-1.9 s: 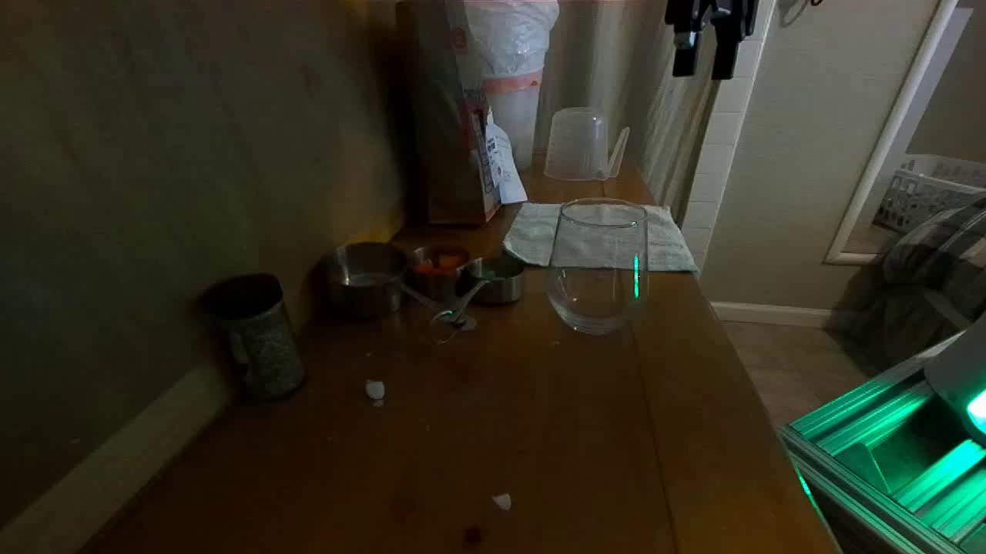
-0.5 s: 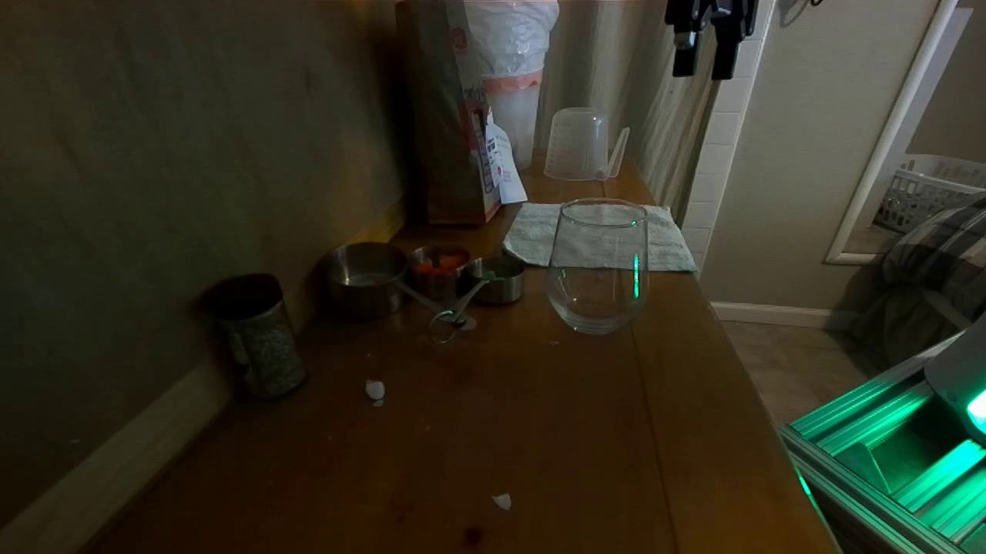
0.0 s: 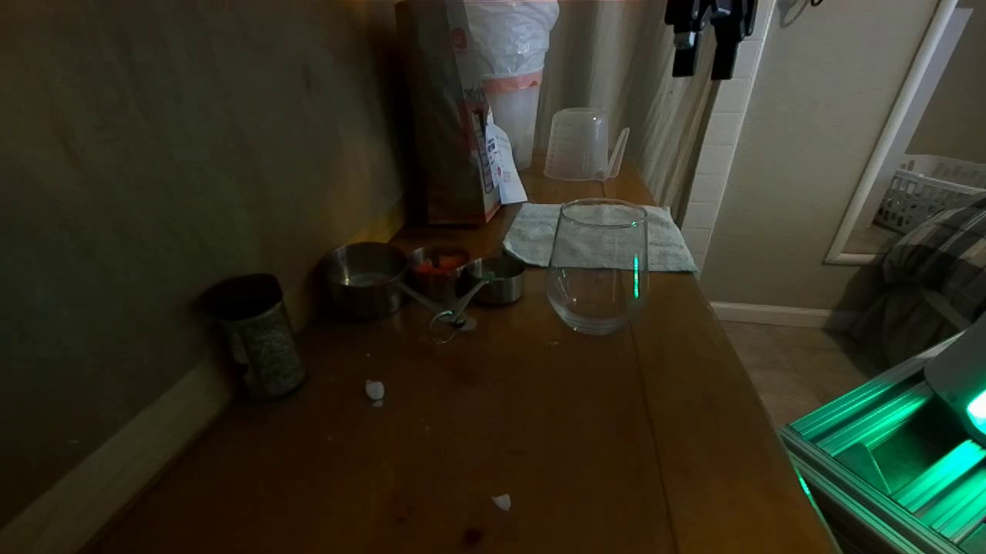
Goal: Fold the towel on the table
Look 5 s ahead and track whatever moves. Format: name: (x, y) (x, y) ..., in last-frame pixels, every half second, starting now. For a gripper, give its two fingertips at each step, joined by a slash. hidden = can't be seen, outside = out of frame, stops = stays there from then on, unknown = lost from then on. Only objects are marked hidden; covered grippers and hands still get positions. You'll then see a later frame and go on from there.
gripper: (720, 78)/(686, 77) (704, 76)/(671, 75) (698, 76)/(667, 77) (647, 80)/(609, 90) (627, 84)/(587, 93) (582, 115)/(531, 133) (555, 158)/(505, 185) (537, 187)/(488, 216) (534, 218)/(494, 244) (536, 220)/(494, 246) (526, 234)/(510, 244)

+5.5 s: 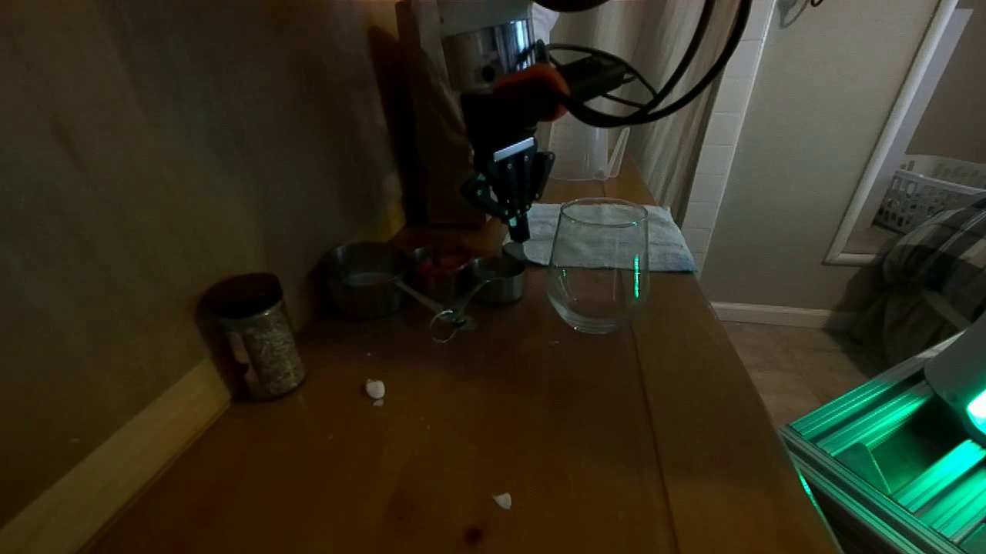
white towel: (599, 235) (604, 233) (609, 230) (614, 228) (622, 228) stops
gripper: (521, 237)/(519, 238) (530, 208)/(528, 209) (564, 175)/(563, 176) (605, 176)/(603, 177) (642, 178)/(641, 178) (649, 171)/(647, 172) (659, 177)/(657, 178) (664, 180)/(662, 181) (667, 182)/(658, 186) (681, 172)/(643, 188) (685, 165)/(640, 186)

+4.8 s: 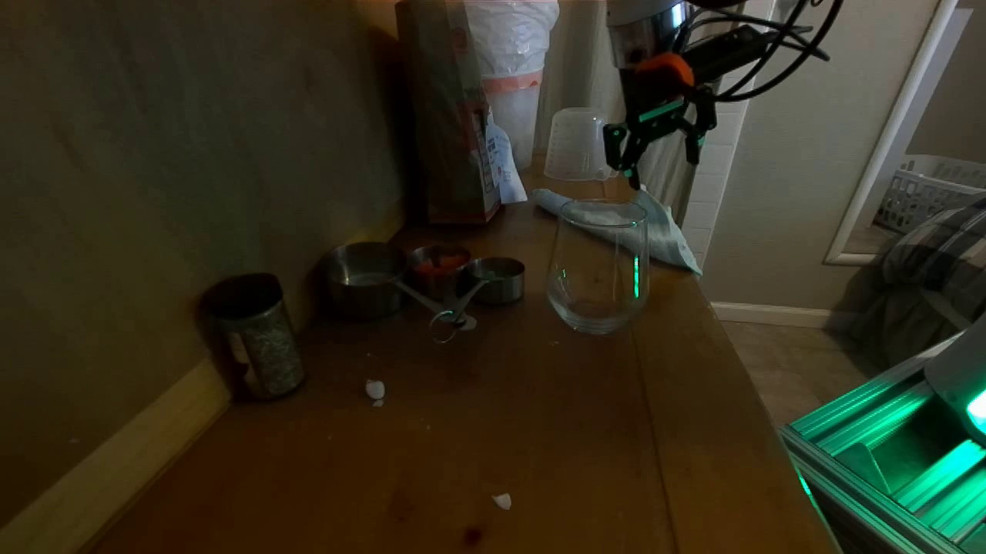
gripper: (688, 162)/(636, 186) (678, 172)/(649, 184) (666, 163)/(632, 177) (617, 141)/(564, 156) (580, 158)/(530, 171) (575, 161)/(526, 174) (567, 174)/(520, 183) (560, 183)/(516, 190) (549, 190)/(524, 194) (546, 190)/(525, 193) (552, 186)/(517, 192)

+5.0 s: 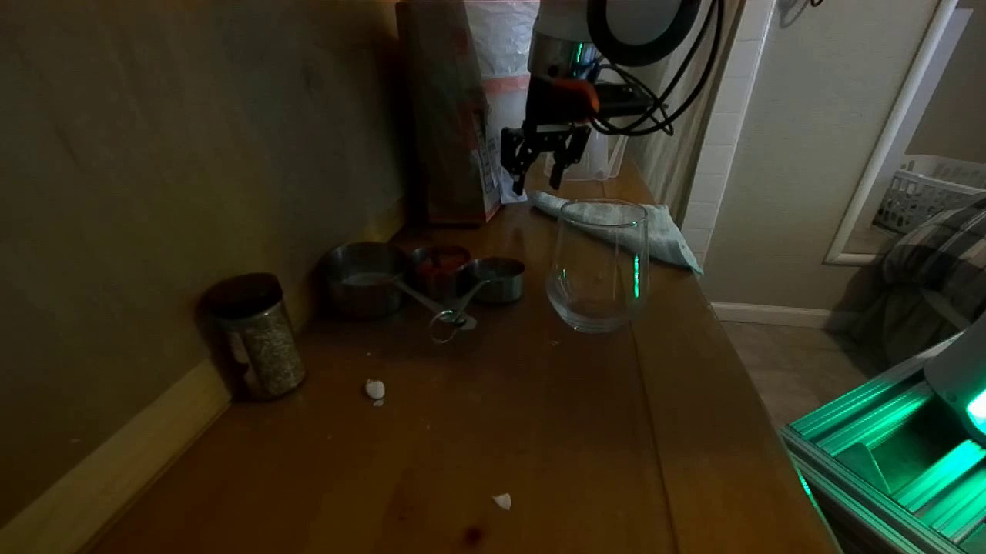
white towel: (629, 229) (628, 229) (627, 228) (624, 225) (607, 209) (593, 200) (595, 203) (599, 209) (603, 215) (607, 220) (610, 225)
gripper: (552, 186)/(517, 192) (541, 194)/(531, 195) (540, 196)/(538, 196) (543, 177)/(541, 177) (553, 137)/(552, 137) (566, 122)/(564, 122) (585, 139)/(583, 139) (598, 162)/(596, 162) (614, 177)/(612, 178) (620, 195)/(618, 196) (631, 204)/(621, 208)

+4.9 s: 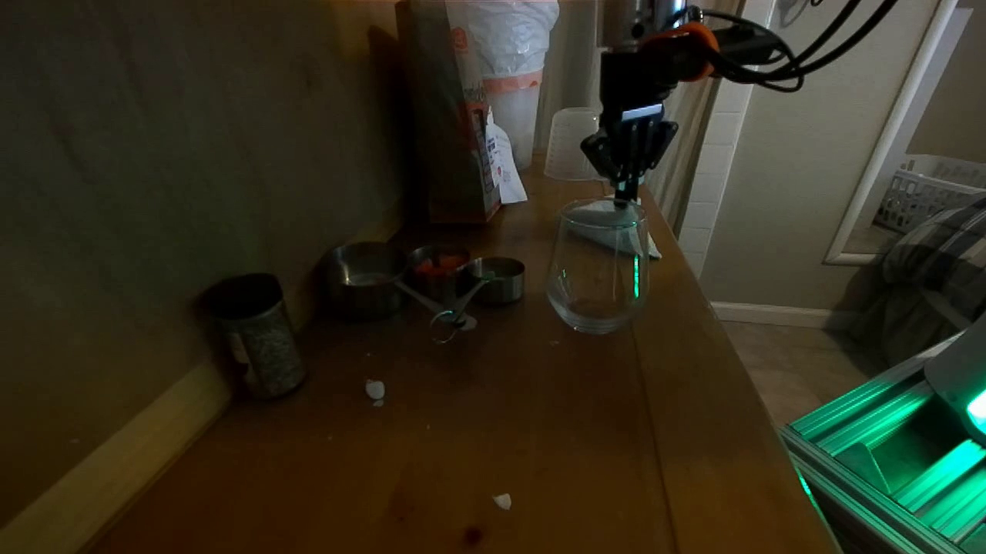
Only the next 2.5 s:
gripper: (626, 203)/(622, 205) (646, 202)/(616, 212) (661, 185)/(612, 201) (668, 145)/(616, 157) (681, 85)/(625, 88) (685, 69)/(627, 69)

